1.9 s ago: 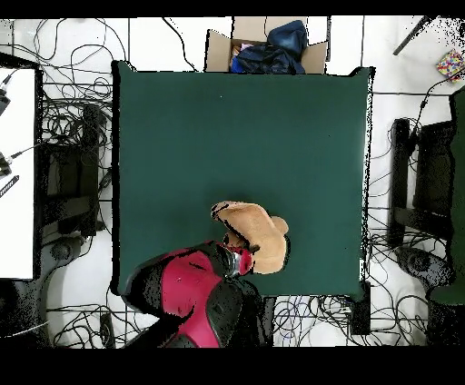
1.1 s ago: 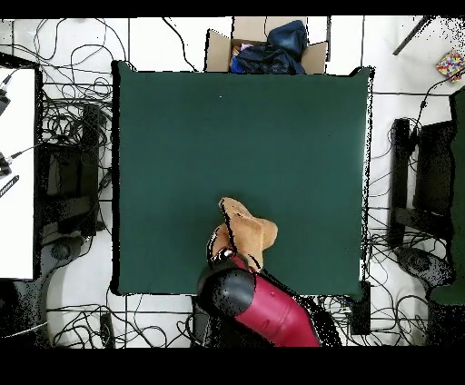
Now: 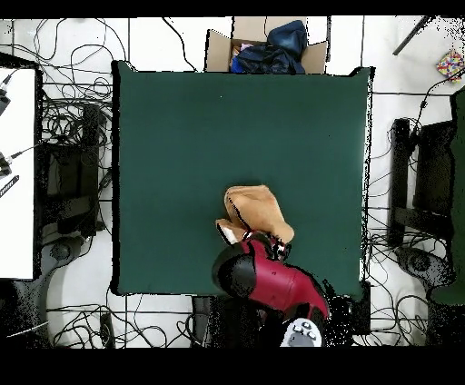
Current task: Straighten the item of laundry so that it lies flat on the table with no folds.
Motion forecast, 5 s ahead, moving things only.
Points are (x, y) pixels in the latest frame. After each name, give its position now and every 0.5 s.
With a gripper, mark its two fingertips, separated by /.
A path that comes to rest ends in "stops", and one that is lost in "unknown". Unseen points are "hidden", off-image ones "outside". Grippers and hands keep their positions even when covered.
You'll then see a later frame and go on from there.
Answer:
tan towel: (256, 219) (270, 213) (276, 211) (279, 212) (273, 212) (269, 212) stops
gripper: (267, 239)/(267, 239) (297, 231)/(297, 231) (308, 231)/(308, 231) (308, 233)/(308, 233) (300, 233)/(300, 233) (289, 233)/(289, 233) (286, 235)/(286, 235) (287, 237)/(287, 237) (277, 236)/(291, 238) (273, 219)/(286, 222) (263, 195)/(275, 196)

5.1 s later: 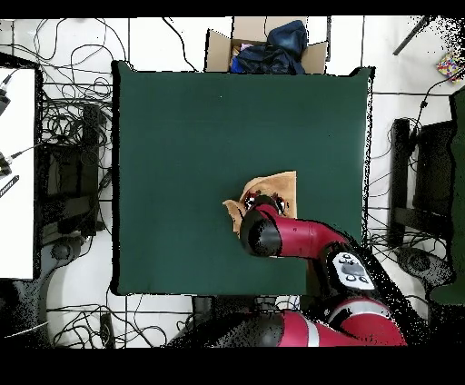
tan towel: (267, 214) (269, 216) (271, 216) (274, 214) (275, 213) (276, 215) (274, 218) (271, 220) (265, 223) (260, 231) (261, 237)
gripper: (260, 193)/(272, 194) (267, 201)/(267, 201) (274, 199)/(274, 199) (283, 187)/(283, 187) (285, 188)/(285, 188) (288, 203)/(288, 203) (274, 224)/(274, 224) (258, 224)/(258, 224) (244, 227)/(244, 227) (239, 247)/(239, 247) (244, 264)/(244, 264)

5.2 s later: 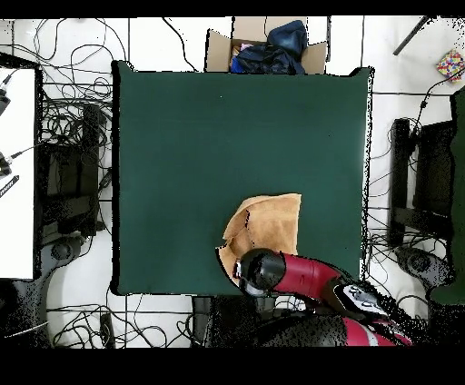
tan towel: (261, 240) (262, 259) (259, 264) (261, 258) (262, 253) stops
gripper: (247, 274)/(247, 274) (246, 299)/(246, 299) (241, 290)/(241, 290) (250, 247)/(250, 247) (253, 232)/(253, 232) (261, 225)/(261, 225) (272, 226)/(272, 226) (274, 229)/(274, 229) (273, 231)/(273, 231) (281, 223)/(281, 223) (303, 223)/(303, 223)

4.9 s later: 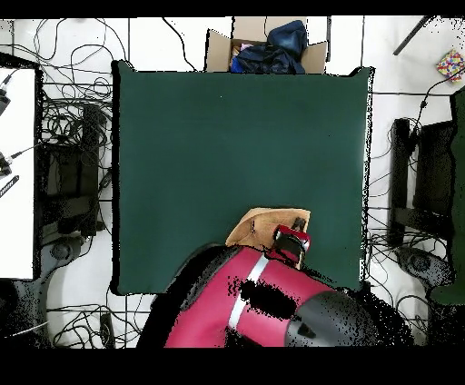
gripper: (301, 221)/(301, 221) (306, 230)/(306, 230) (309, 253)/(309, 253) (308, 238)/(308, 238) (290, 229)/(290, 229) (279, 234)/(279, 234) (281, 232)/(281, 232) stops

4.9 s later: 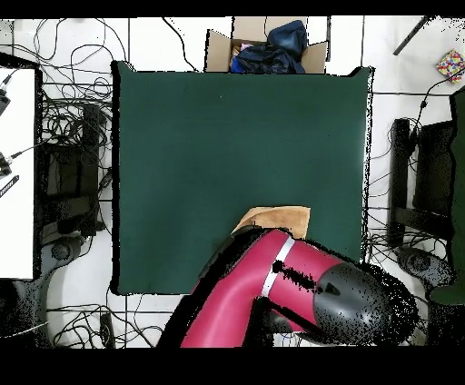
tan towel: (264, 251) (264, 250) (264, 249) (272, 234) (281, 212) (285, 200) (289, 188) (293, 183) (293, 186) stops
gripper: (281, 230)/(281, 230) (281, 229)/(281, 229) (281, 228)/(281, 228) (285, 216)/(285, 216) (297, 185)/(297, 185) (300, 175)/(300, 175) (307, 161)/(307, 161) (312, 156)/(312, 156) (312, 173)/(312, 173) (299, 183)/(299, 183) (277, 200)/(277, 200)

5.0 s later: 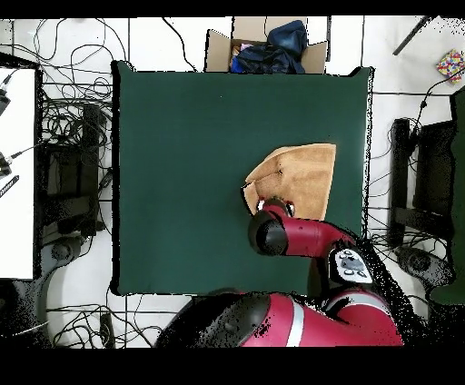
gripper: (276, 201)/(276, 201) (265, 218)/(265, 218) (255, 214)/(255, 214) (237, 215)/(237, 215) (231, 211)/(231, 211) (235, 203)/(235, 203) (231, 200)/(231, 200) (221, 207)/(234, 208) (236, 211)/(249, 212) (242, 205)/(254, 206) (243, 204)/(255, 205)

